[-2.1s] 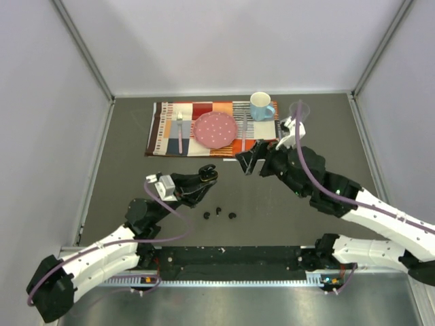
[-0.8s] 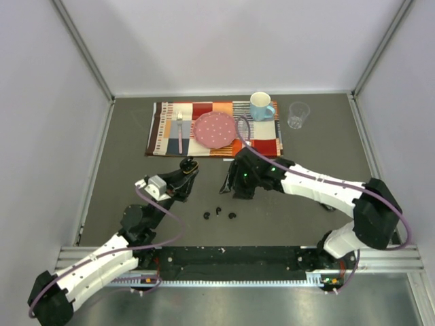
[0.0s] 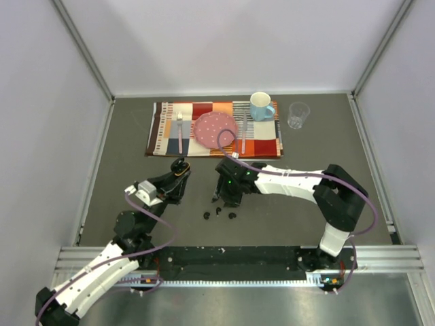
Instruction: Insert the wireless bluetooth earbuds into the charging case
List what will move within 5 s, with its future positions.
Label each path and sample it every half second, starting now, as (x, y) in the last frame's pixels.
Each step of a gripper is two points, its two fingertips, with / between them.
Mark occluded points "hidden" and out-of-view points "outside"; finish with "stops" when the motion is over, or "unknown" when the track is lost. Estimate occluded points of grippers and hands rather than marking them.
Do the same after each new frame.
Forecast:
robot's right gripper: (214, 201)/(223, 205) (218, 189)/(237, 196) (234, 184)/(253, 197) (229, 184)/(242, 192) (214, 198)/(228, 204) (213, 202)/(224, 207) (214, 206)/(223, 210) (215, 207)/(222, 210) (216, 208)/(222, 210) stops

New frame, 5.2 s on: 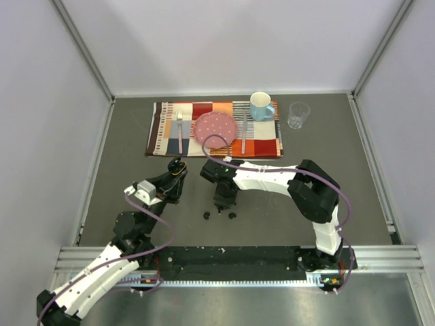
black charging case with gold rim: (177, 166) (180, 166) (191, 167) (200, 169) stops
small black stemmed earbud: (220, 210) (232, 189) (239, 169) (229, 164) (212, 169) hidden hidden hidden hidden hidden hidden
robot's left gripper: (181, 166)/(185, 169) (182, 167)/(187, 169) (196, 169)/(199, 172) (205, 170)/(208, 174) stops
robot's right gripper: (220, 207)/(223, 207) (235, 183)/(237, 183) (245, 165)/(247, 165) (236, 155)/(238, 155) (213, 166)/(215, 164) (204, 168)/(206, 167) (203, 168)/(205, 167) (203, 168)/(205, 167) (202, 170)/(204, 169) (202, 170)/(205, 168) (201, 168)/(205, 165)

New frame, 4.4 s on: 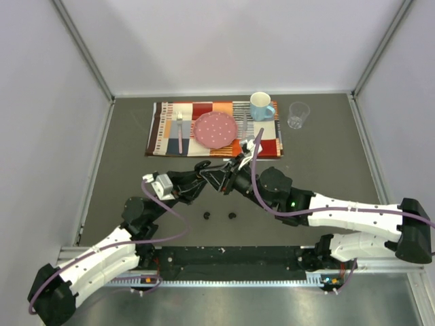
black charging case with gold rim: (203, 170) (202, 169) (202, 169) (201, 168) (200, 168) (199, 168) (198, 168) (198, 170) (204, 172) (210, 173) (216, 174)
robot's left gripper: (207, 170)/(211, 174) (207, 169)/(211, 174) (207, 169)/(210, 174) (207, 169)/(210, 173) (206, 168)/(209, 173) (204, 169)/(208, 173) (203, 169)/(207, 173) (203, 170)/(206, 175) (205, 171)/(208, 175) (213, 173)/(216, 178) (220, 175)/(222, 180)
robot's right gripper: (202, 170)/(205, 168) (200, 168)/(206, 165) (202, 167)/(203, 166) (201, 168)/(204, 166) (200, 167)/(205, 164) (197, 168)/(210, 160) (210, 162)/(228, 153) (229, 157)/(251, 153) (245, 144)/(261, 149) (239, 140)/(253, 144) (236, 150)/(251, 152)

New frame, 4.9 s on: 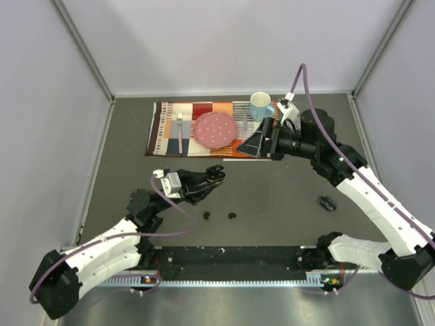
black charging case with gold rim: (215, 174) (218, 175) (221, 176) (224, 177) (233, 171) (239, 169) (238, 174) (237, 179) stops
robot's left gripper: (219, 174)/(221, 180) (223, 176)/(225, 182) (227, 175)/(229, 180) (228, 173)/(230, 179) (229, 167)/(232, 171) (242, 184)/(245, 185) (242, 188)/(245, 188) (239, 184)/(241, 183) (236, 185)/(240, 184) (232, 186)/(240, 184) (221, 175)/(230, 175)
robot's right gripper: (237, 149)/(252, 151) (224, 157)/(240, 156) (220, 162)/(237, 160) (223, 172)/(239, 168) (238, 169)/(257, 167) (254, 168)/(275, 172) (257, 169)/(277, 175) (257, 170)/(277, 176) (257, 171)/(277, 176) (257, 171)/(277, 176) (294, 170)/(314, 185)

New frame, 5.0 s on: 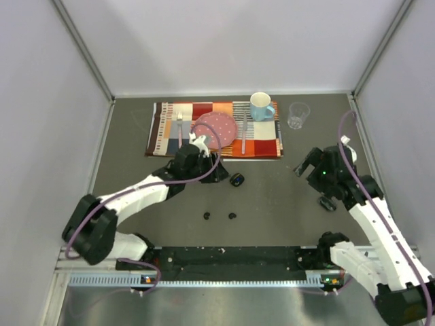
black oblong charging case: (327, 203) (327, 203) (327, 203) (327, 203) (326, 203) (316, 202) (304, 199) (296, 197) (296, 197) (296, 197) (298, 193)
robot's left gripper: (221, 175)/(229, 174) (199, 167)/(216, 170) (186, 166)/(206, 168) (179, 164)/(200, 166) (176, 164)/(197, 167) (172, 164)/(193, 166) (177, 166)/(197, 167) (186, 165)/(205, 172) (187, 168)/(204, 174) (179, 168)/(196, 170) (184, 170)/(200, 173)
robot's right gripper: (295, 171)/(315, 185) (321, 194)/(337, 214) (320, 192)/(332, 214) (327, 193)/(332, 213) (327, 200)/(330, 214) (321, 202)/(323, 211) (295, 195)/(300, 202) (290, 190)/(299, 202) (290, 190)/(299, 202) (293, 190)/(302, 201) (300, 194)/(303, 198)

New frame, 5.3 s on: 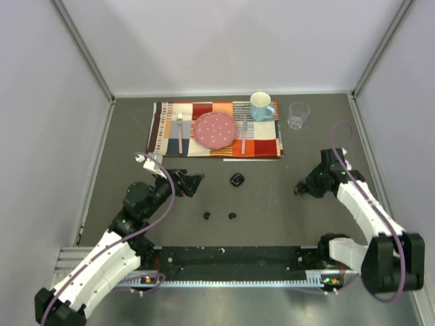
black oblong charging case: (301, 188) (286, 169) (271, 165) (257, 163) (254, 162) (254, 162) (254, 163) (252, 163) (237, 164) (240, 169) (239, 168)
robot's left gripper: (186, 170)/(202, 173) (191, 165)/(207, 169) (219, 160)/(235, 171) (236, 159)/(251, 171) (247, 159)/(259, 169) (251, 162)/(260, 168) (255, 163)/(259, 165) (252, 166)/(255, 169) (236, 165)/(239, 170) (241, 169)/(243, 175) (241, 167)/(243, 172)
robot's right gripper: (302, 185)/(307, 190) (288, 163)/(291, 170) (269, 160)/(270, 167) (258, 158)/(258, 165) (256, 158)/(256, 165) (256, 157)/(257, 164) (257, 157)/(257, 164) (253, 152)/(258, 171) (245, 159)/(252, 174) (244, 162)/(246, 173) (244, 167)/(244, 170)

